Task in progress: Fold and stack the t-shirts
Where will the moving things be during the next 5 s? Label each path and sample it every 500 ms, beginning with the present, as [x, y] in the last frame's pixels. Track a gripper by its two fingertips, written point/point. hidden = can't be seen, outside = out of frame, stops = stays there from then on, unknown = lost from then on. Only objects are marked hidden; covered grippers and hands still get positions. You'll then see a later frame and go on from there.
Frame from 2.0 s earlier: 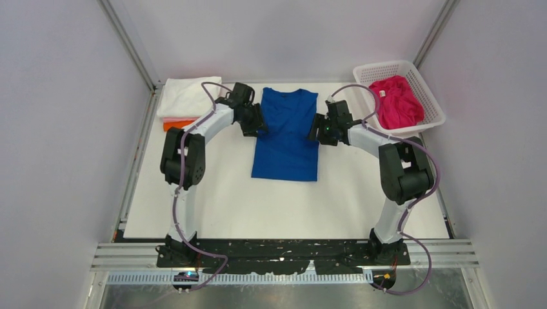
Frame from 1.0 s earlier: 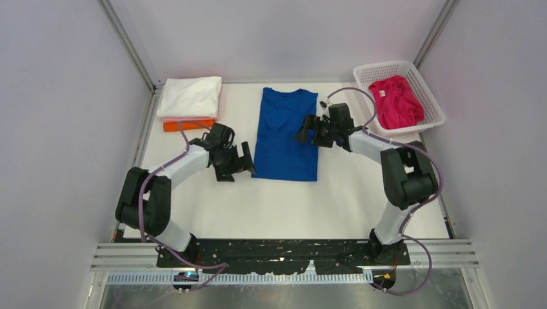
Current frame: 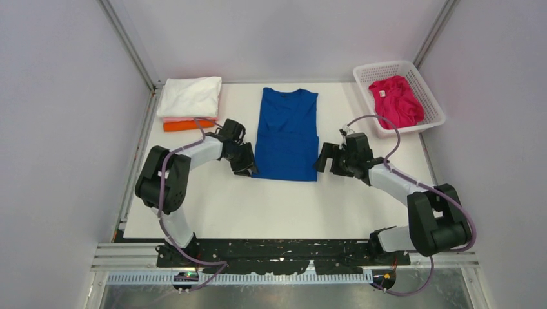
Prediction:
blue t-shirt: [286, 135] [286, 135] [285, 142] [281, 166] [282, 157] [283, 151] [282, 145] stops
robot's left gripper: [251, 175]/[258, 172] [256, 175]/[256, 175] [255, 178]/[255, 177] [247, 205]/[248, 205] [254, 169]/[254, 169] [253, 136]/[253, 136] [253, 122]/[253, 122] [254, 123]/[257, 121] [249, 120]/[265, 109] [262, 116]/[277, 105] [261, 123]/[275, 111]
robot's right gripper: [313, 167]/[334, 170] [307, 182]/[324, 183] [310, 181]/[312, 181] [311, 206]/[312, 205] [312, 170]/[313, 170] [314, 142]/[315, 142] [312, 128]/[313, 128] [308, 122]/[312, 123] [305, 116]/[320, 123] [292, 110]/[303, 118] [291, 111]/[304, 120]

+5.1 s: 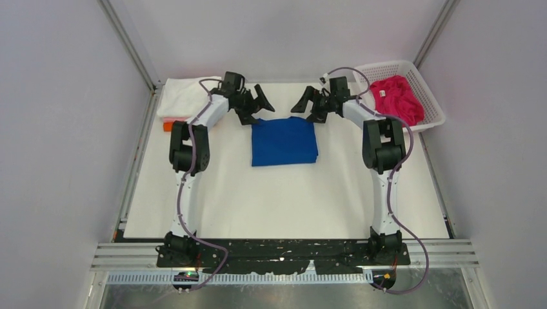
blue t-shirt: [285, 142] [285, 142] [284, 143] [284, 143] [284, 143] [287, 141] [264, 129] [235, 110] [214, 92] [213, 80] [205, 81]
robot's left gripper: [258, 122]/[273, 110] [264, 132]/[280, 121] [262, 152]/[279, 143] [247, 144]/[266, 135] [252, 147]/[267, 141] [263, 140]/[264, 140] [241, 124]/[242, 124] [214, 90]/[214, 90] [203, 73]/[204, 73] [200, 58]/[201, 58] [191, 70]/[191, 70]
robot's right gripper: [292, 112]/[306, 120] [287, 133]/[301, 137] [291, 151]/[304, 158] [303, 141]/[319, 145] [314, 142]/[332, 147] [320, 144]/[338, 149] [326, 143]/[346, 148] [333, 140]/[355, 145] stops

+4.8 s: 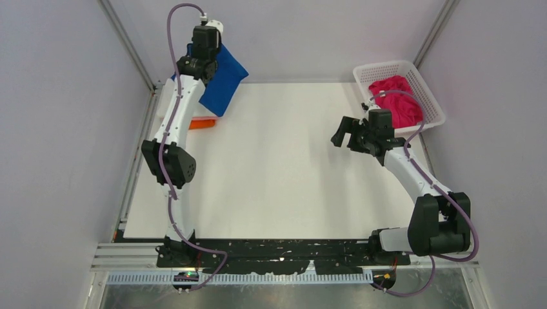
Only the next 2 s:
blue t-shirt: [211, 77] [198, 86] [192, 93] stops
robot's left gripper: [197, 62]/[198, 62] [177, 80]/[178, 80] [166, 85]/[167, 85] [154, 85]/[177, 81] [172, 83]/[196, 77]

